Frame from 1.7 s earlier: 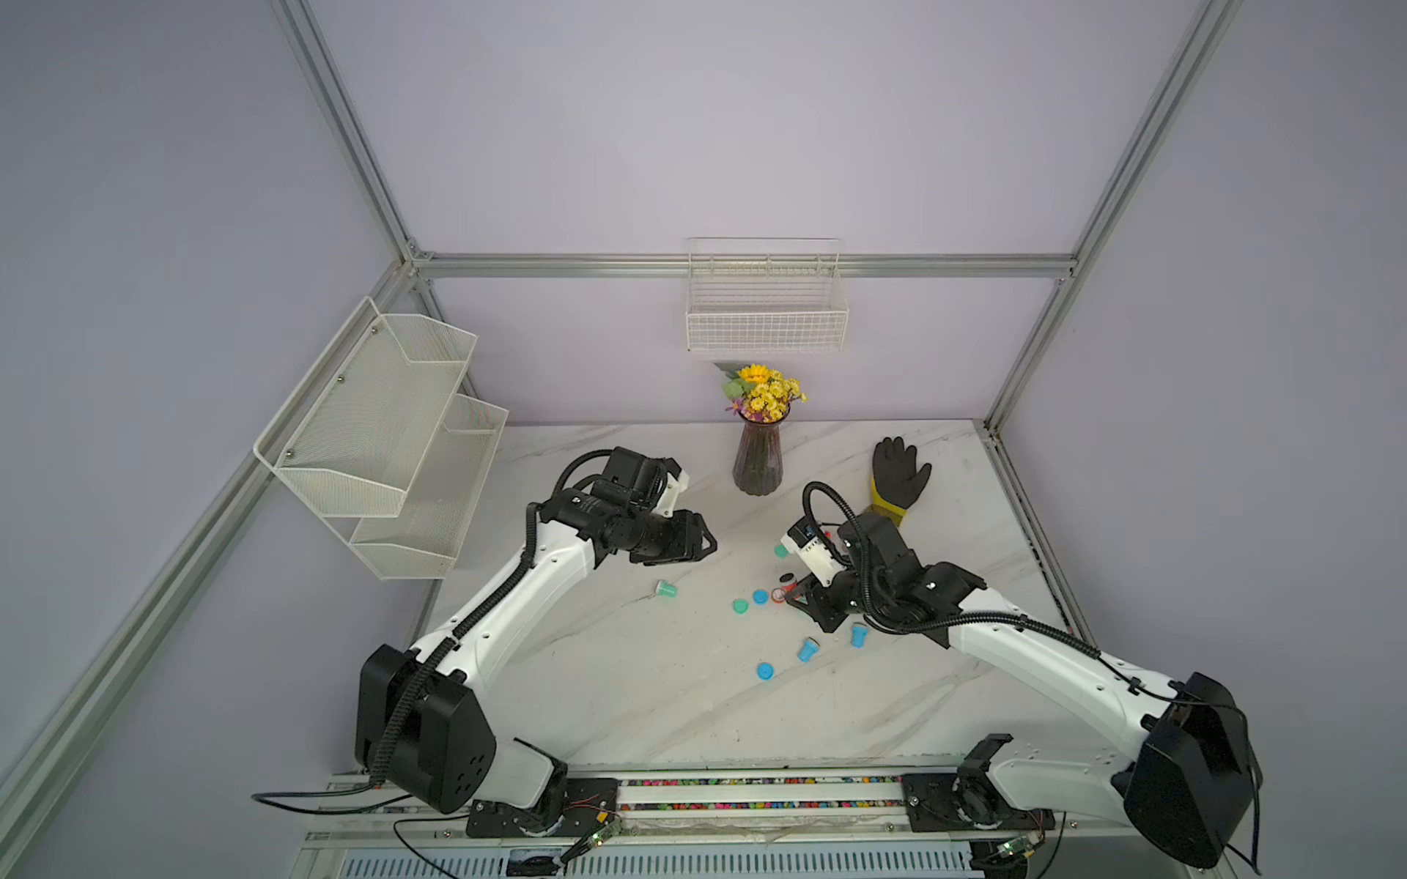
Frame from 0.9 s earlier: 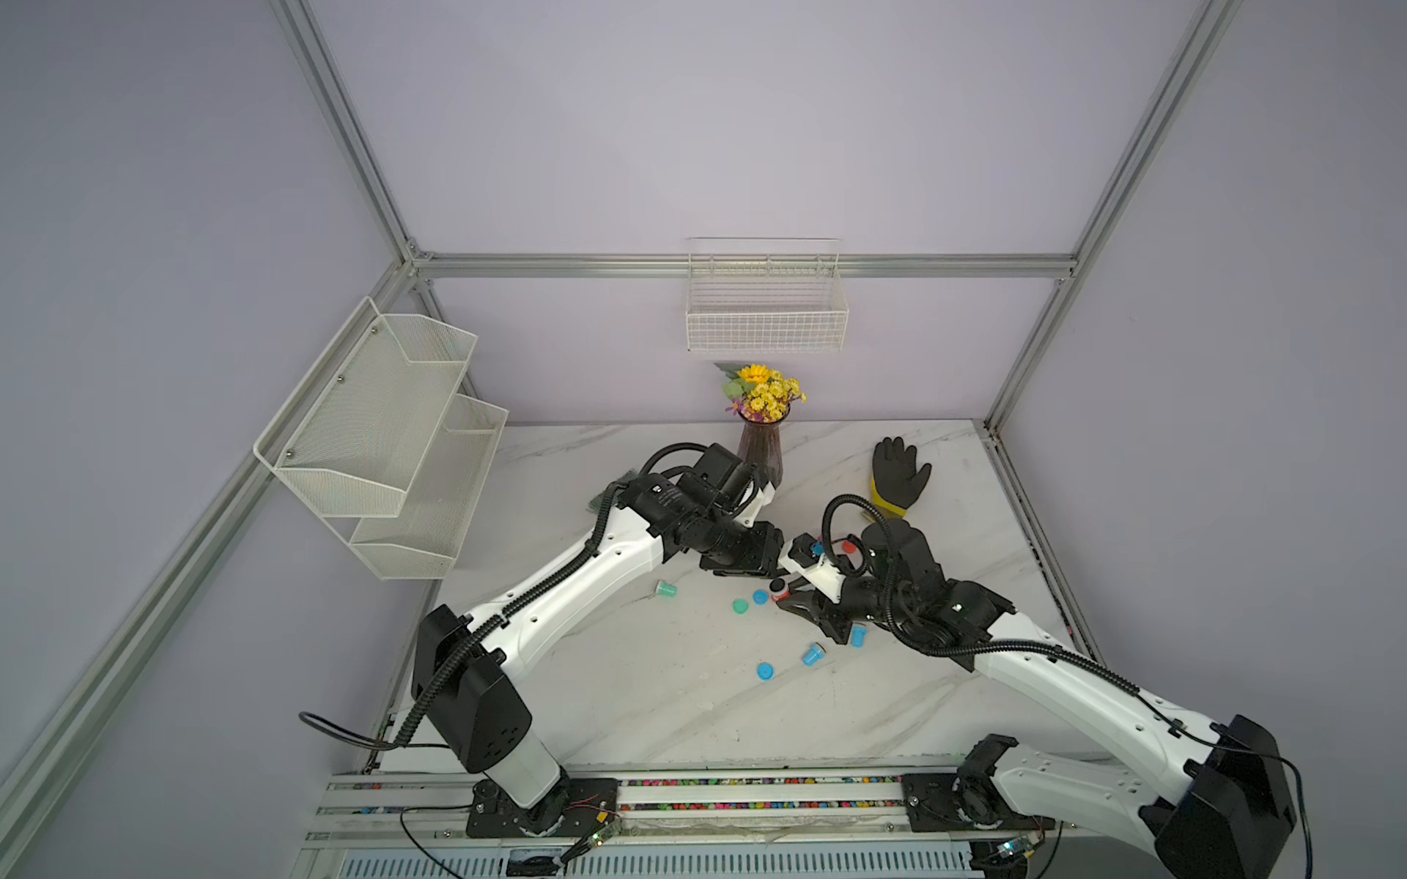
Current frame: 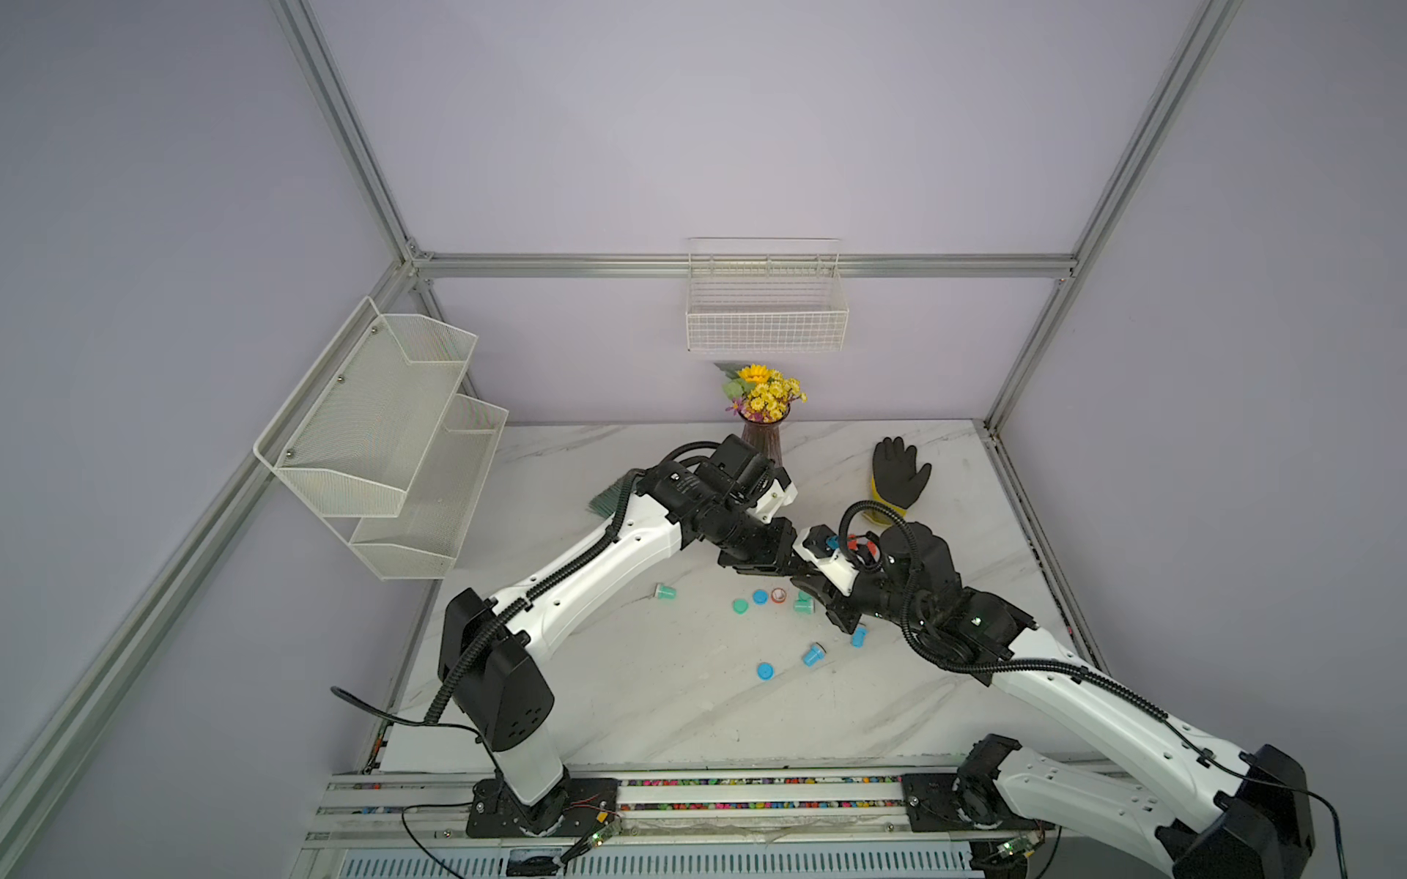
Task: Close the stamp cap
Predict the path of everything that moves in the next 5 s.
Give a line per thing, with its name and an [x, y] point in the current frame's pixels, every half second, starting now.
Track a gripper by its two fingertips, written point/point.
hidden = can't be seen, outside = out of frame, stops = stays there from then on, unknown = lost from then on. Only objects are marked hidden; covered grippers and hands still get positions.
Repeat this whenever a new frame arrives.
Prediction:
red stamp: hidden hidden [805, 569] [825, 521] [834, 498] [833, 501] [831, 503] [827, 500] [828, 486] [829, 484] [858, 485]
robot's left gripper: [787, 572]/[806, 572] [790, 571]/[807, 572] [796, 568]/[809, 569] [813, 505]/[822, 502] [825, 499]/[827, 496] [825, 501]/[826, 497] [823, 502]/[825, 499] [806, 491]/[808, 485] [715, 467]/[733, 454] [712, 528]/[742, 528] [752, 561]/[776, 571]
robot's right gripper: [794, 579]/[800, 569] [793, 581]/[798, 570] [796, 579]/[801, 567] [826, 540]/[847, 509] [837, 513]/[858, 473] [819, 509]/[827, 485] [818, 510]/[823, 492] [816, 509]/[821, 491] [829, 496]/[836, 482] [825, 492]/[835, 486] [860, 494]/[871, 490]

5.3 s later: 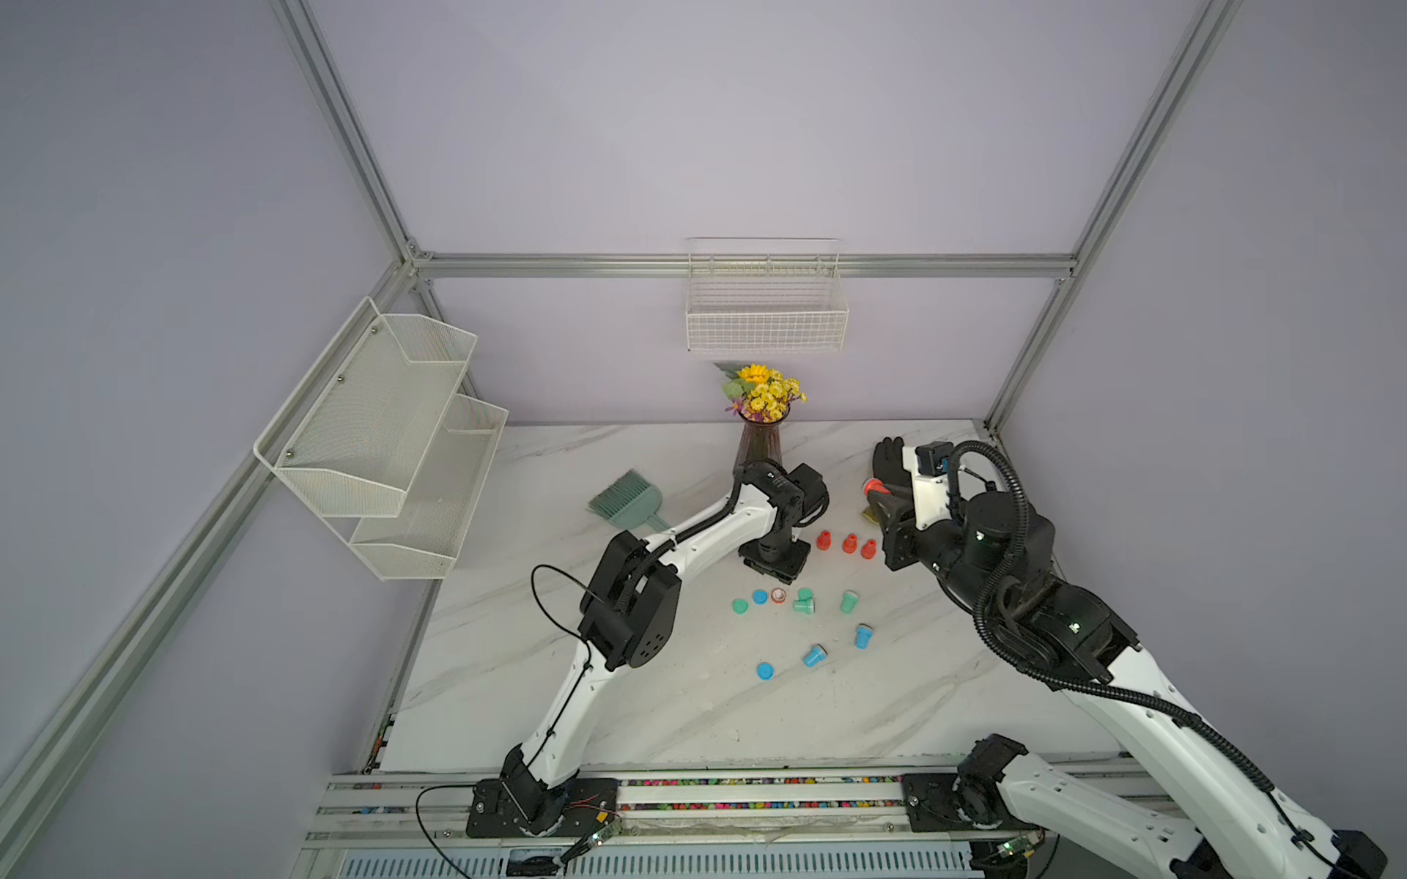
red stamp: [875, 486] [874, 488] [872, 491] [868, 494] [867, 496] [866, 491] [877, 483] [890, 475] [851, 479] stops
red stamp cap: [778, 593] [778, 593] [778, 593] [778, 593] [778, 593] [777, 588] [795, 535] [818, 470] [805, 483] stops
robot's left gripper: [767, 572]/[788, 581] [771, 587]/[787, 595] [772, 590]/[788, 598] [770, 593]/[785, 601] [771, 594]/[784, 601] [771, 590]/[783, 596] [786, 506]/[798, 509] [816, 474]/[820, 481] [807, 485]/[803, 496] stops
robot's right gripper: [871, 493]/[883, 490] [871, 495]/[882, 491] [870, 500]/[881, 496] [865, 502]/[877, 498] [863, 503]/[874, 499] [861, 500]/[872, 496] [881, 484]/[892, 479] [880, 483]/[889, 472] [848, 489]/[851, 472] [850, 495]/[851, 476] [842, 499]/[842, 480]

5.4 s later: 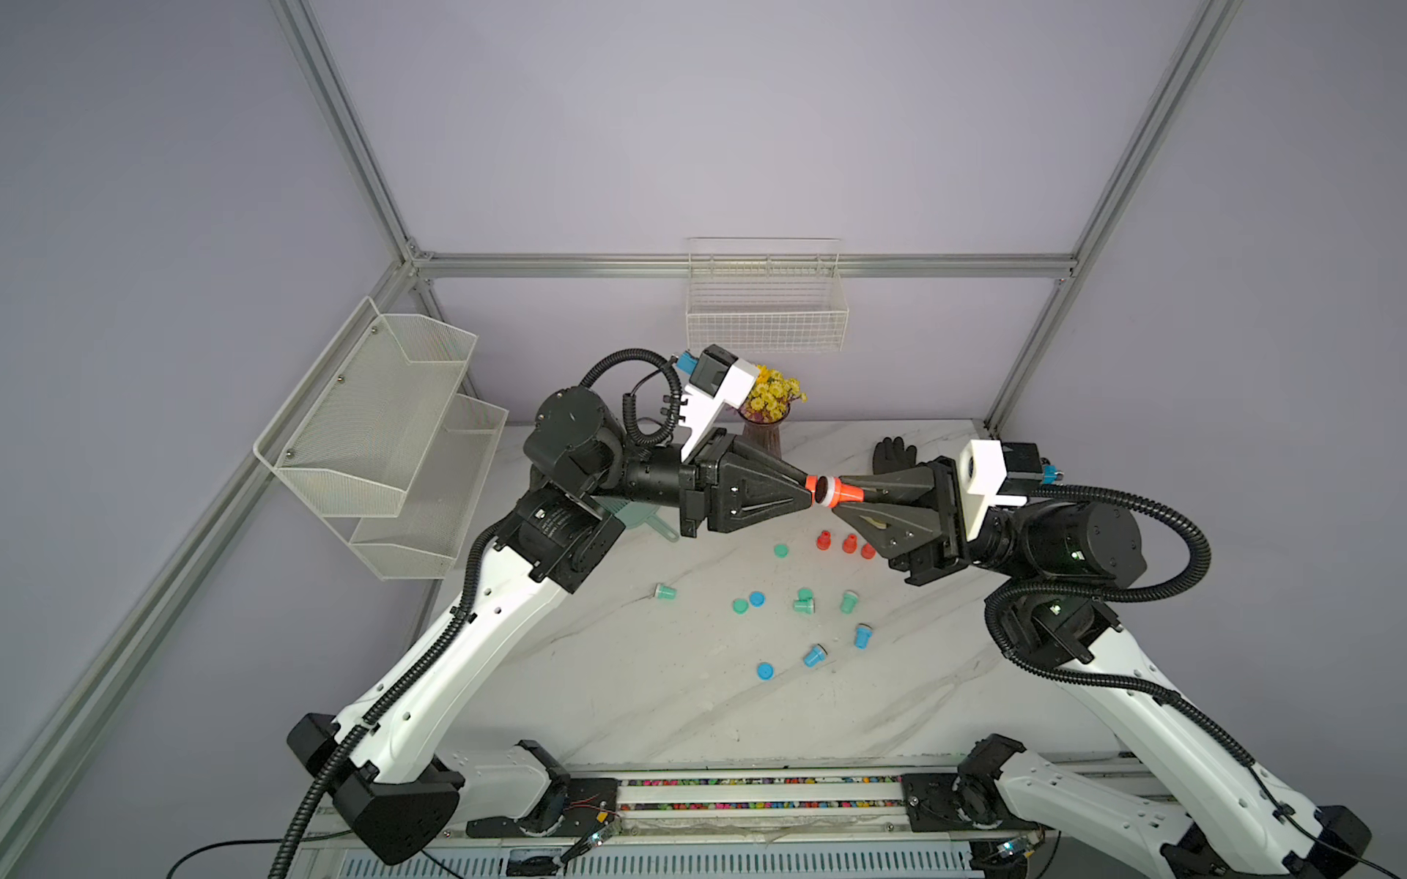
red stamp: [840, 492] [835, 490] [832, 488] [828, 482] [822, 472] [800, 461] [798, 479] [796, 492] stops
red stamp cap: [811, 483] [810, 479] [808, 478] [806, 474] [805, 466] [803, 455] [801, 470] [797, 483] [797, 484] stops
blue stamp: [816, 655] [816, 655] [816, 655] [814, 654] [811, 653] [806, 647] [799, 644] [791, 642] [772, 645] [760, 652] [756, 656]
blue stamp: [862, 635] [862, 635] [862, 635] [862, 635] [862, 635] [862, 635] [855, 633] [844, 633] [835, 636] [824, 644] [816, 655]
robot's left gripper: [811, 485]/[808, 495] [811, 481]/[809, 491] [809, 481]/[808, 490] [806, 482]/[807, 489] [808, 475]/[809, 481] [801, 444]/[806, 453] [807, 475]/[811, 487] [807, 486]/[815, 508] [802, 486]/[813, 516] [792, 468]/[805, 497] [791, 469]/[810, 480]
robot's right gripper: [837, 503]/[837, 485] [827, 500]/[828, 483] [824, 494]/[826, 479] [816, 491]/[819, 478] [809, 486]/[812, 474] [773, 470]/[773, 463] [780, 504]/[781, 496] [780, 514]/[782, 506] stops

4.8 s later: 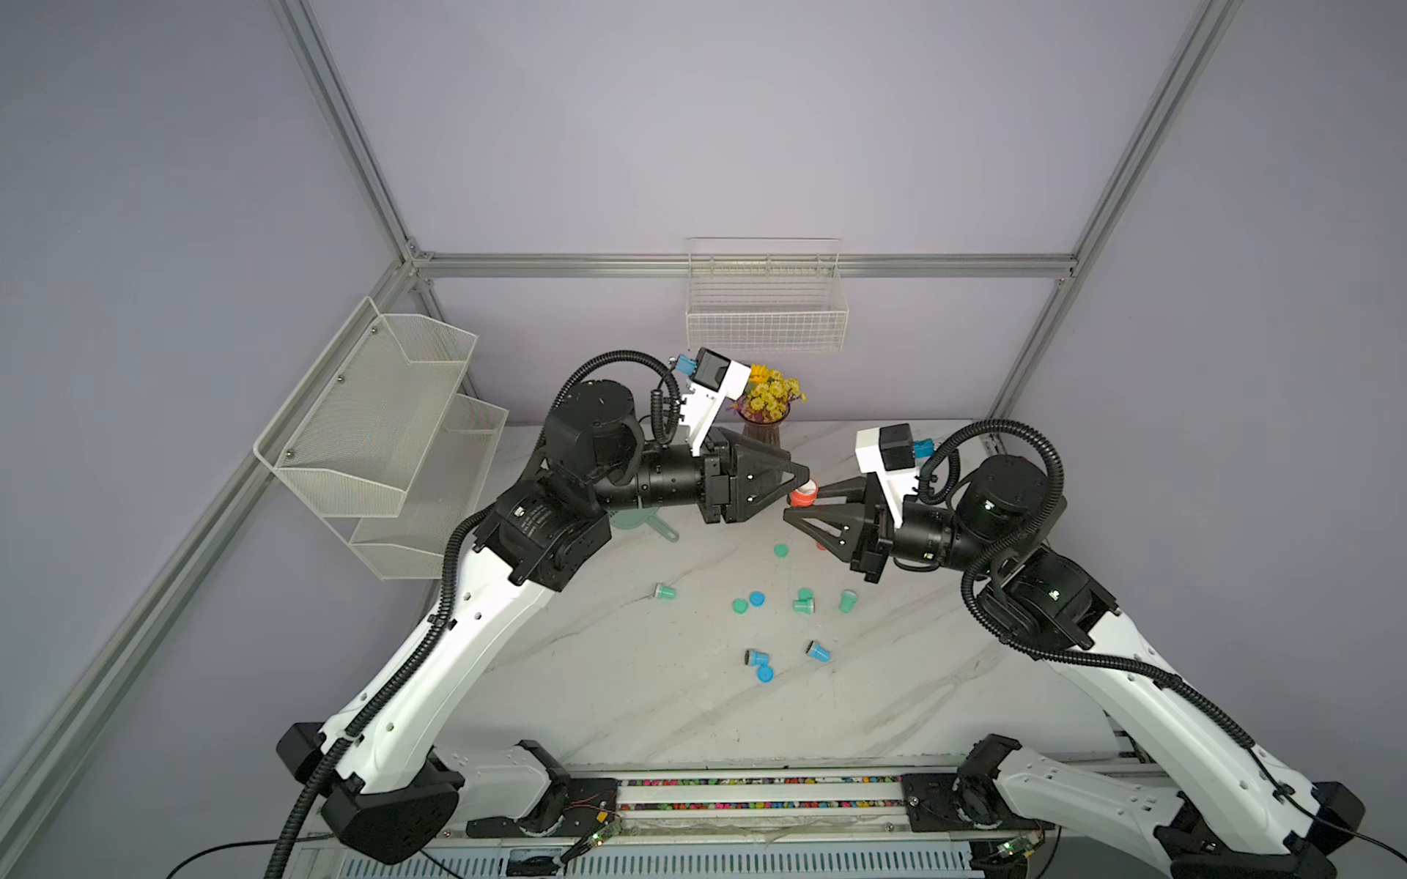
red stamp: [802, 497] [800, 505] [803, 511] [810, 515] [813, 528] [803, 555] [795, 579] [796, 587] [799, 590] [796, 597] [796, 605]
red stamp cap: [805, 488] [805, 498] [807, 505] [813, 508] [813, 520] [801, 545] [792, 569] hidden hidden hidden hidden
blue stamp: [756, 657] [759, 648] [772, 635] [795, 629] [814, 632] [824, 642] stops
blue stamp: [818, 650] [817, 654] [824, 647] [838, 637] [855, 634] [868, 638] stops
robot's left gripper: [791, 458]/[807, 474] [791, 480]/[808, 489] [797, 496]/[812, 506] [807, 498]/[821, 509] [790, 488]/[813, 508] [764, 520]/[774, 572] [786, 565]/[771, 634] [802, 559]/[787, 621] [811, 582]/[799, 620] [807, 586]/[796, 621] [811, 594]/[799, 630]
robot's right gripper: [786, 512]/[789, 500] [786, 520]/[789, 508] [787, 525]/[790, 514] [797, 524]/[802, 513] [807, 542]/[810, 529] [794, 574]/[794, 562] [790, 603]/[789, 591] [790, 611]/[788, 600] [791, 614]/[789, 603] [794, 616]/[792, 605] [798, 627]/[794, 617]

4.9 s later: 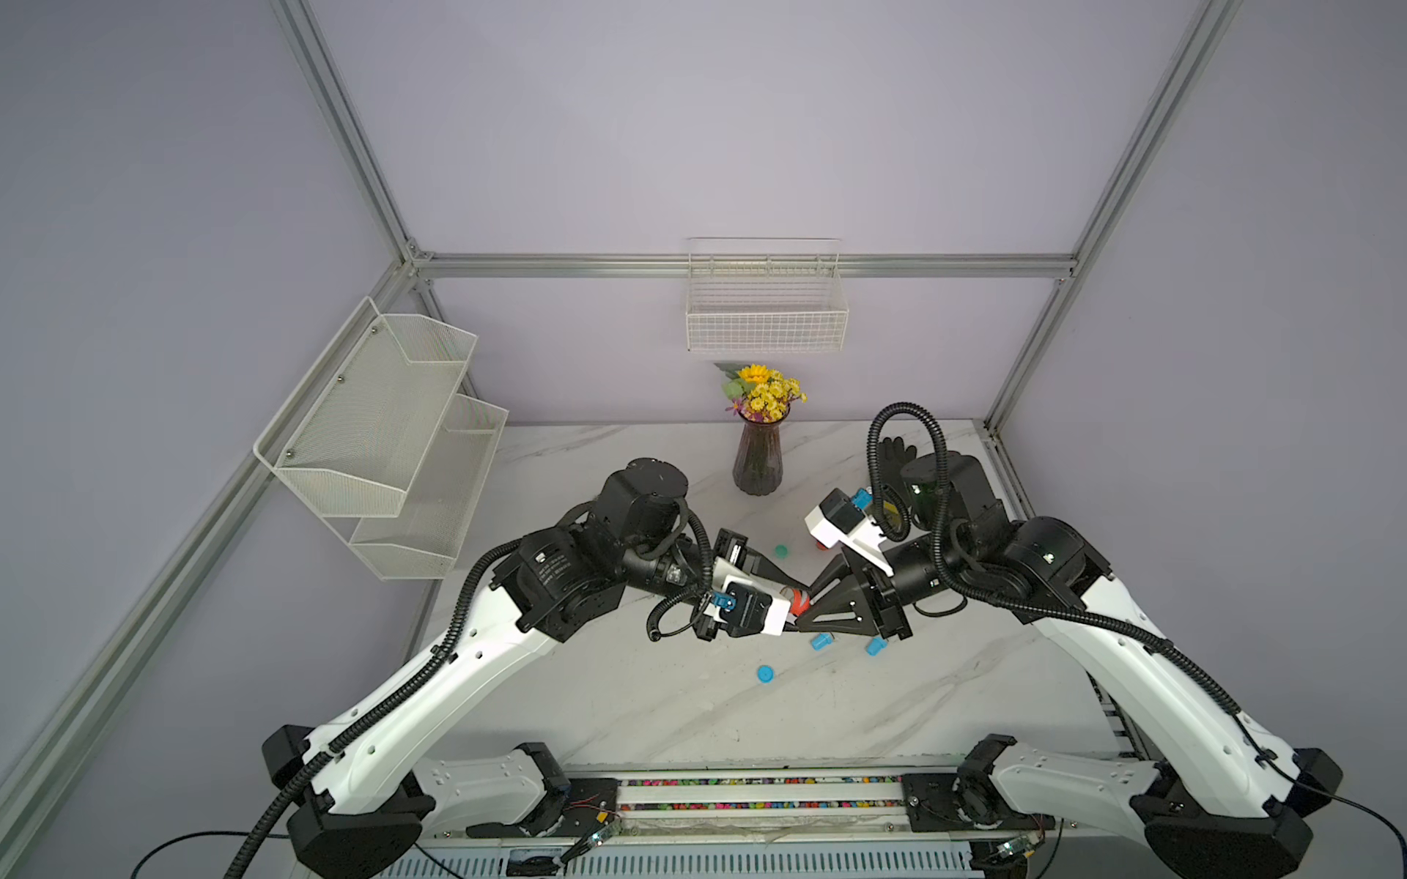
red stamp: [796, 602] [795, 616] [794, 631] [784, 604] [776, 583] [769, 566] [766, 559] [764, 565] [760, 553] [772, 514] [785, 512]
red stamp cap: hidden hidden [671, 620] [553, 601] [506, 596] [507, 600] [508, 602] [508, 602] [508, 602] hidden hidden
blue stamp: [822, 639] hidden hidden [798, 624] stops
robot's left gripper: [810, 592]/[799, 626] [817, 609]/[800, 650] [807, 622]/[798, 644] [790, 604]/[787, 625] [775, 558]/[780, 580] [775, 540]/[782, 561] [773, 548]/[780, 570] [771, 550]/[777, 572] [765, 546]/[773, 575] [699, 474]/[751, 522] [585, 548]/[637, 546]
robot's right gripper: [797, 624]/[794, 613] [794, 643]/[789, 632] [795, 645]/[790, 634] [784, 612]/[783, 586] [774, 529]/[779, 519] [768, 524]/[757, 523] [770, 547]/[765, 543] [768, 554]/[762, 550] [766, 553]/[763, 551] [776, 509]/[780, 508] [785, 507]/[792, 506]

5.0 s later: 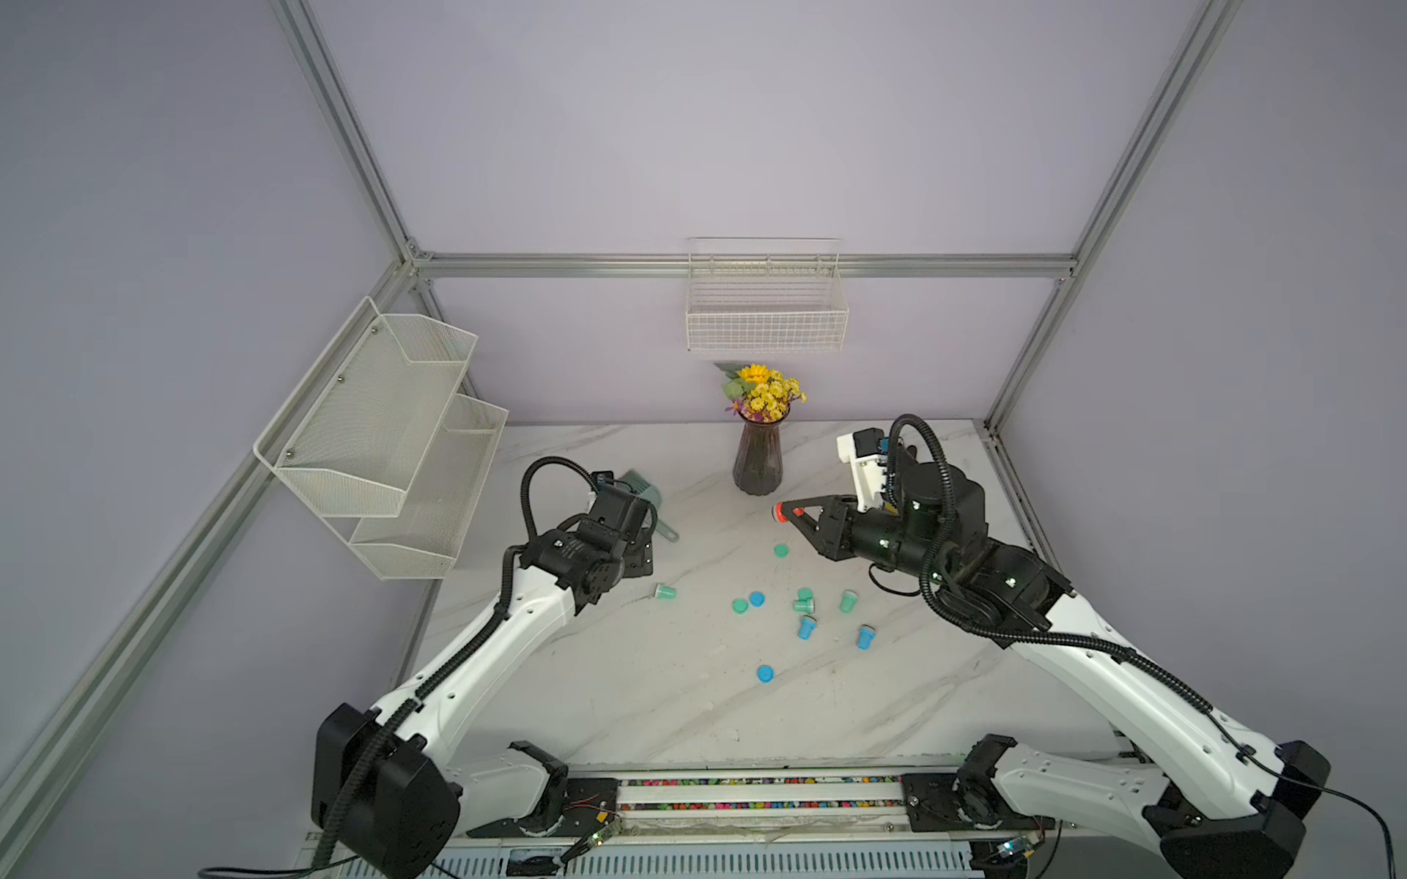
red stamp: [785, 512] [785, 516] [791, 524] [799, 527] [800, 527] [807, 523] [805, 530] [798, 538] hidden hidden hidden
red stamp cap: hidden hidden [508, 602] [513, 604] hidden hidden hidden [719, 642] hidden hidden hidden
robot's left gripper: [585, 548]/[637, 546] [532, 603]/[573, 588] [514, 596]/[551, 580] [515, 600]/[550, 582] [556, 627]/[590, 608] [658, 639]/[691, 630] [735, 623]/[769, 620] [650, 579]/[684, 570] [578, 568]/[613, 558] stops
robot's right gripper: [785, 507]/[792, 506] [787, 512]/[794, 511] [793, 521]/[800, 520] [802, 522]/[808, 521] [802, 524]/[807, 523] [806, 521]/[812, 520] [824, 509]/[832, 509] [757, 575]/[767, 574] [718, 632]/[727, 629] stops

